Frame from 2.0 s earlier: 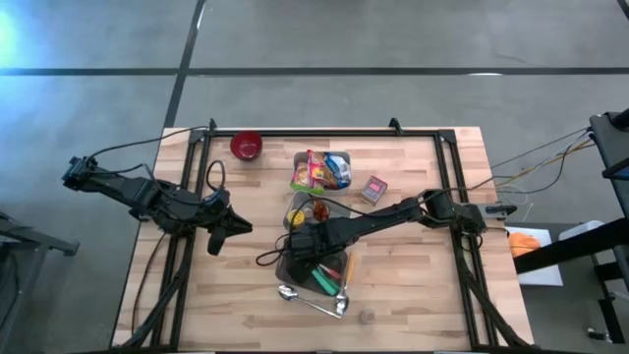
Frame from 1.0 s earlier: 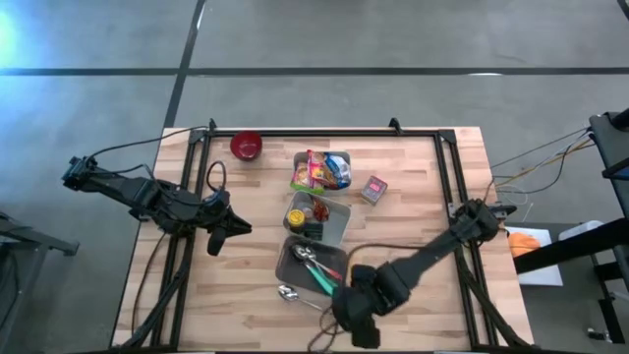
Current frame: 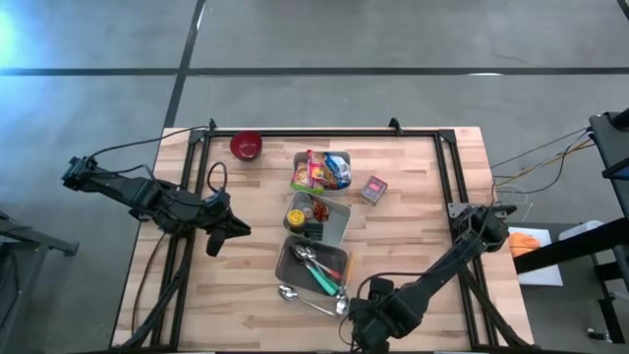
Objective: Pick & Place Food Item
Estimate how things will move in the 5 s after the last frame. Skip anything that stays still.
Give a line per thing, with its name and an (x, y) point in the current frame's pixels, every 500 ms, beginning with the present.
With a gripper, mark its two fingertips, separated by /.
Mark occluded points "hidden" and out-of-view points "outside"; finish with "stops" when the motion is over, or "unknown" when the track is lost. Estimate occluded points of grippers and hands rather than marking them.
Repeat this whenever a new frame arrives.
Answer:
robot's right gripper: (368, 328)/(371, 311) (366, 327)/(368, 310) (366, 324)/(369, 307) (367, 322)/(369, 310) (368, 323)/(370, 311) (364, 288)/(368, 277) (349, 245)/(355, 235) (338, 227)/(342, 217) (334, 230)/(336, 220) (332, 235)/(334, 225) (330, 234)/(333, 225)

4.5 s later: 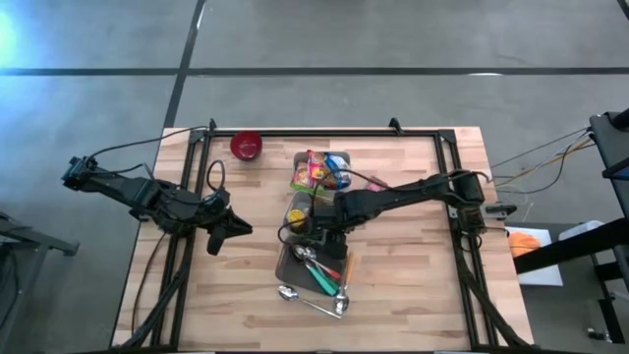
dark gray utensil tray: (312, 265) (312, 265) (312, 265) (312, 265) (312, 265) (312, 265) (312, 265) (312, 265) (311, 265) (304, 264) (298, 261)
robot's right gripper: (332, 235)/(334, 225) (330, 234)/(333, 225) (330, 236)/(333, 224) (329, 237)/(332, 224) (331, 235)/(336, 222) (340, 232)/(346, 220) (346, 267)/(355, 255) (353, 284)/(366, 280) (348, 288)/(362, 286) (338, 279)/(351, 276) (338, 276)/(350, 274)

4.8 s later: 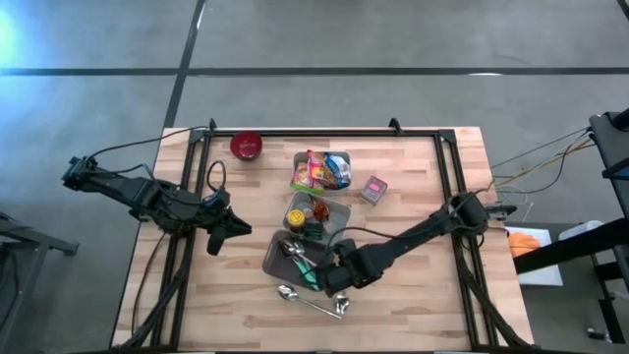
robot's right gripper: (334, 275)/(347, 272) (342, 278)/(355, 275) (349, 281)/(361, 279) (356, 279)/(358, 279) (353, 282)/(362, 278) (346, 281)/(354, 274) (360, 293)/(351, 287) (357, 281)/(347, 279) (362, 281)/(352, 279) (365, 279)/(355, 278) (366, 282)/(365, 282)

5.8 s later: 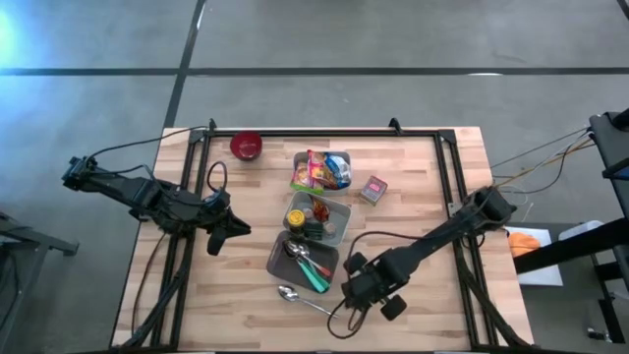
dark gray utensil tray: (303, 263) (303, 263) (303, 263) (303, 263) (306, 263) (315, 267) stops
robot's right gripper: (368, 294)/(367, 293) (335, 280)/(335, 279) (298, 240)/(298, 239) (293, 251)/(293, 250) (307, 257)/(308, 256) (313, 259)/(313, 258) (318, 261)/(319, 260) (316, 263)/(317, 262) (316, 264)/(318, 260) (310, 265)/(312, 261) (310, 284)/(312, 278)

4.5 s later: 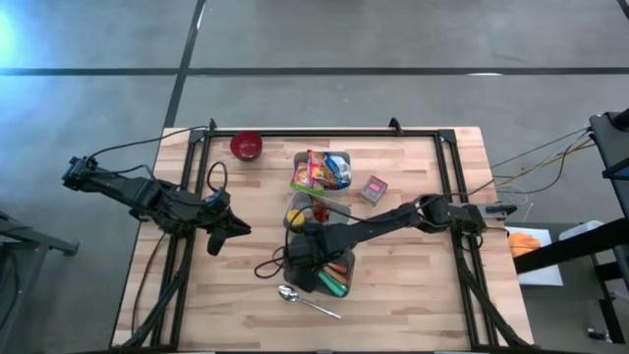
robot's right gripper: (310, 265)/(312, 261) (310, 284)/(312, 278) (305, 282)/(308, 277) (299, 302)/(305, 285) (320, 342)/(318, 321) (313, 322)/(315, 310) (309, 307)/(311, 300) (307, 306)/(309, 300) (311, 308)/(312, 301) (313, 307)/(313, 300) (316, 311)/(315, 304)

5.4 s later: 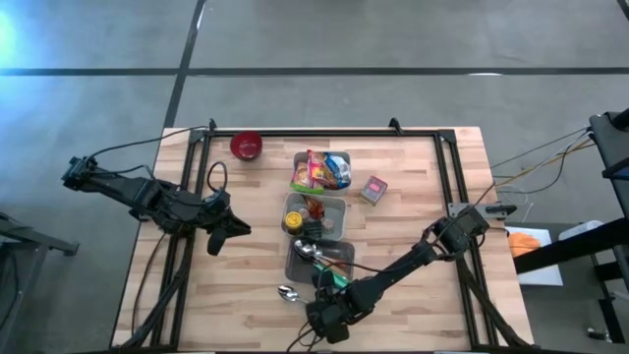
long silver spoon: (307, 301) (308, 305) (310, 312) (304, 318) (303, 307) (306, 285) (314, 265) (329, 248) (326, 249) (328, 259) (329, 265)
robot's right gripper: (318, 310)/(316, 303) (318, 309)/(317, 304) (318, 310)/(318, 309) (313, 316)/(313, 316) (306, 320)/(306, 319) (317, 287)/(317, 286) (320, 274)/(320, 273) (339, 257)/(339, 256) (331, 259)/(331, 259) (330, 263)/(330, 262) (326, 263)/(326, 263)

